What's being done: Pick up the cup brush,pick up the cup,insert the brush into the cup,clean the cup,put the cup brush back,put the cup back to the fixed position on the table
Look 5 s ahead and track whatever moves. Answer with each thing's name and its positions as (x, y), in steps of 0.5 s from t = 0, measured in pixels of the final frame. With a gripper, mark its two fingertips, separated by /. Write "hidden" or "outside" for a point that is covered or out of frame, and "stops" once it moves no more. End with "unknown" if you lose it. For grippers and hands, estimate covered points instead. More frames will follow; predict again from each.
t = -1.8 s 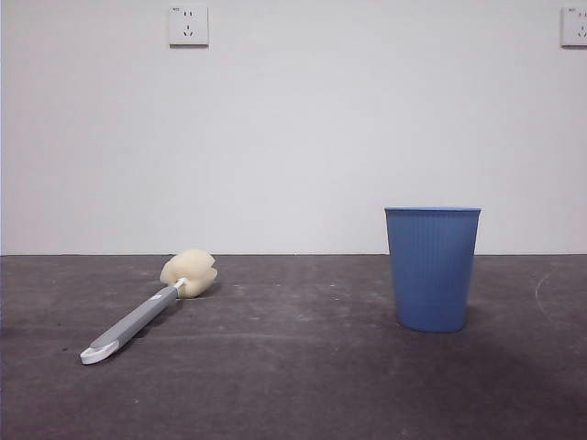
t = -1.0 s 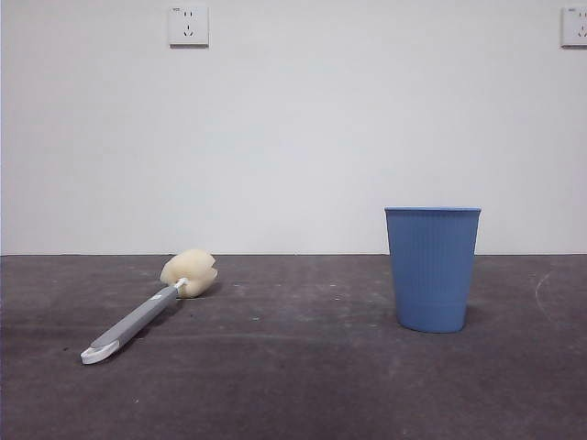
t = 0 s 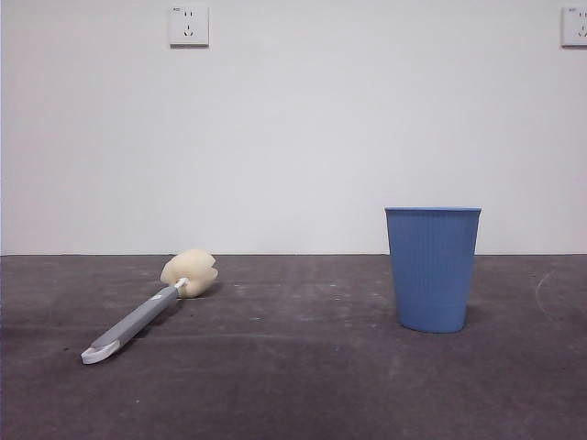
sponge cup brush with grey handle: (156, 302) (156, 302) (156, 302) (156, 302) (163, 302) (171, 280) (177, 169) (172, 78) (172, 54) (173, 57) (172, 60)
left gripper: outside outside (74, 296)/(172, 303) (65, 332)/(161, 345) (94, 334)/(138, 345) (111, 306)/(135, 316) (110, 195)/(133, 200) (94, 101)/(118, 105) (84, 75)/(110, 81) (82, 78)/(106, 85) (79, 81)/(103, 87)
right gripper: outside outside outside outside outside outside (539, 7)/(585, 50) (520, 107)/(585, 155) (468, 215)/(542, 254) (427, 277)/(495, 296) (407, 294)/(469, 299)

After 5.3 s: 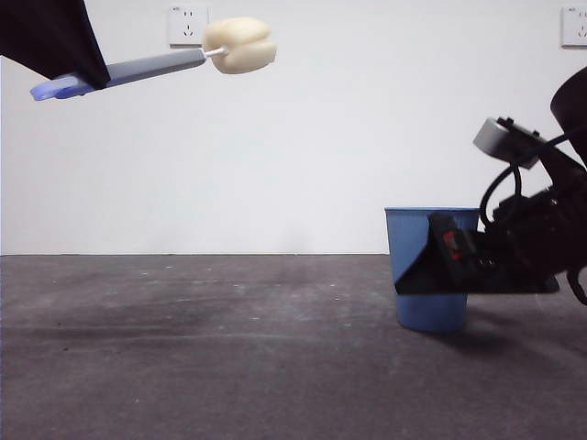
sponge cup brush with grey handle: (172, 60) (171, 61) (170, 70) (171, 94) (180, 119) (206, 146) (222, 180) (228, 192) (236, 211) (184, 192) (192, 179)
blue ribbed cup: (432, 268) (429, 264) (431, 226) (465, 170) (510, 159) (477, 149) (434, 177) (386, 204) (379, 202) stops
left gripper: (79, 81)/(103, 87) (79, 81)/(102, 87) (67, 89)/(89, 96) (33, 110)/(50, 118) (0, 130)/(10, 140) (1, 150)/(6, 160) (15, 172)/(22, 185) (70, 180)/(77, 193) (89, 212)/(94, 225) (0, 174)/(0, 186) (19, 156)/(20, 169)
right gripper: (396, 288)/(453, 288) (391, 286)/(442, 285) (397, 260)/(447, 262) (449, 214)/(499, 209) (531, 215)/(559, 186) (519, 204)/(520, 167) (486, 229)/(462, 179) (448, 253)/(415, 195) (441, 248)/(406, 191) (435, 252)/(402, 194) (438, 252)/(404, 194)

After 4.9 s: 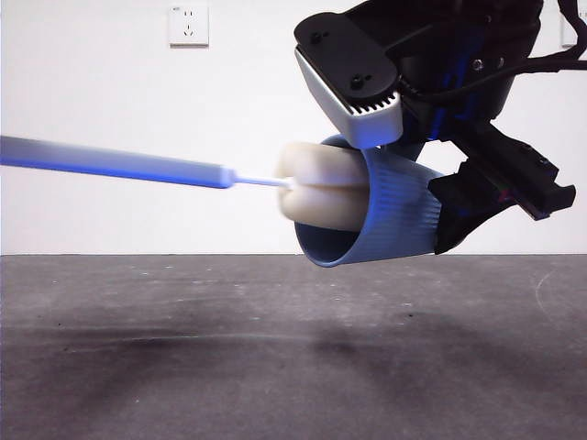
sponge cup brush with grey handle: (181, 171) (235, 209) (161, 190) (122, 97) (170, 118) (200, 198) (192, 262) (186, 294) (187, 304) stops
blue ribbed cup: (374, 202) (378, 203) (372, 202) (376, 165) (422, 48) (441, 0) (441, 0) (443, 0) (442, 2) (433, 7) (428, 113)
left gripper: (0, 143)/(0, 156) (92, 208)/(98, 221) (4, 163)/(4, 176) outside (127, 152)/(150, 151) (146, 225)/(171, 224) (143, 298)/(169, 299) (134, 335)/(159, 335) (133, 284)/(168, 271) (123, 139)/(180, 98) (83, 45)/(141, 11)
right gripper: (437, 252)/(404, 194) (441, 253)/(406, 194) (431, 254)/(397, 194) (420, 223)/(420, 176) outside outside outside outside outside (387, 38)/(464, 38) (388, 154)/(454, 150)

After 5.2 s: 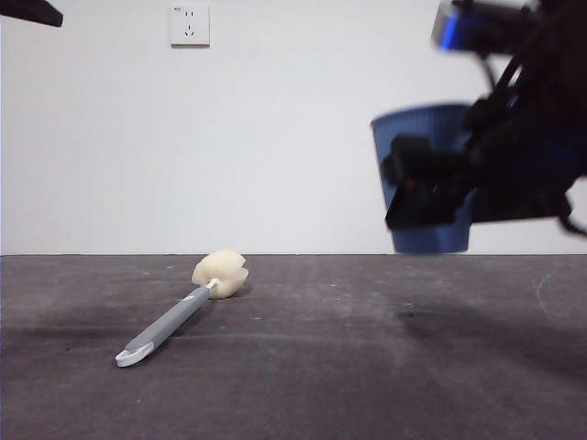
blue ribbed cup: (427, 176) (426, 245) (434, 263) (431, 268) stops
left gripper: (61, 22)/(115, 0) (57, 31)/(110, 0) (58, 29)/(111, 0) (54, 34)/(108, 0) (53, 36)/(107, 0) (59, 34)/(112, 0) (87, 15)/(140, 0) (94, 2)/(147, 0) outside outside outside
right gripper: (389, 223)/(449, 217) (389, 280)/(444, 278) (398, 295)/(449, 292) (395, 300)/(449, 295) (392, 323)/(459, 315) (448, 219)/(525, 247) outside outside outside outside outside

